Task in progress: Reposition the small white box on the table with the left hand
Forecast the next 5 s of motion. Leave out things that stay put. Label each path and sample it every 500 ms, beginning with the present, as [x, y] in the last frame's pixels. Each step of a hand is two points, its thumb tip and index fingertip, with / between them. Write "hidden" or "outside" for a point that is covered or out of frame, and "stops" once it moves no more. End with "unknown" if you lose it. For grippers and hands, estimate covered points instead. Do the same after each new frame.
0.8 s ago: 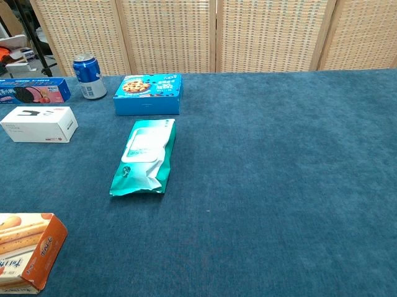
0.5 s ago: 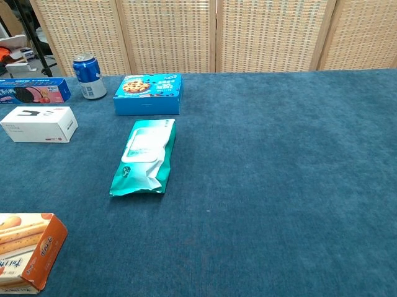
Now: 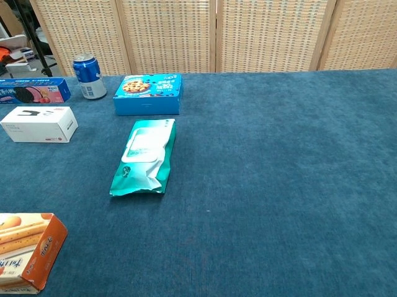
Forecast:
small white box: [40, 124] [40, 124] [40, 124] [35, 121] [39, 108] [45, 118] [50, 149] [48, 157] stops
left robot hand: outside [18, 121]/[50, 75] [41, 139]/[63, 106] [42, 134]/[58, 105] [40, 115]/[55, 84] [42, 121]/[56, 89] [44, 153]/[61, 111] [21, 162]/[46, 92] [7, 156]/[40, 74] [6, 151]/[47, 68] [23, 157]/[65, 96]

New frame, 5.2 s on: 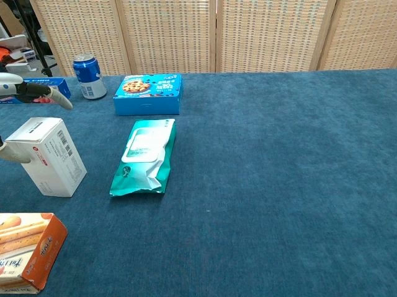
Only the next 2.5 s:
small white box: [48, 157] [44, 152] [55, 129] [46, 126] [56, 149] [61, 161]
left robot hand: [29, 160]/[71, 108] [28, 153]/[55, 119] [32, 129]/[49, 93] [18, 127]/[36, 95] [28, 150]/[51, 112] [13, 140]/[31, 91]

